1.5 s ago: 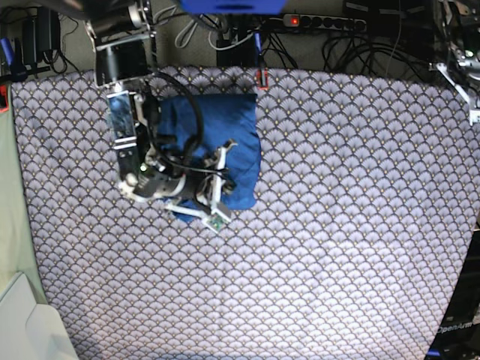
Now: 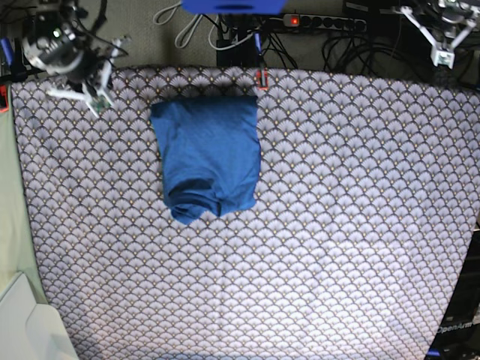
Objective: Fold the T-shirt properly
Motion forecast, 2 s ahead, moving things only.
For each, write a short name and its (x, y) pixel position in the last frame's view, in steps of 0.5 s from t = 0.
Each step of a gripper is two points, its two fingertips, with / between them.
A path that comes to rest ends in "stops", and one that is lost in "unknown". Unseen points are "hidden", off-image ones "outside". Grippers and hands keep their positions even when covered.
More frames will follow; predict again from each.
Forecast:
robot's left gripper: (424, 32)/(424, 32) (373, 4)/(373, 4) outside (318, 4)/(318, 4) (321, 18)/(321, 18)
robot's right gripper: (110, 88)/(109, 88) (125, 19)/(124, 20) (146, 1)/(145, 1) (136, 7)/(135, 7) (136, 15)/(135, 15)

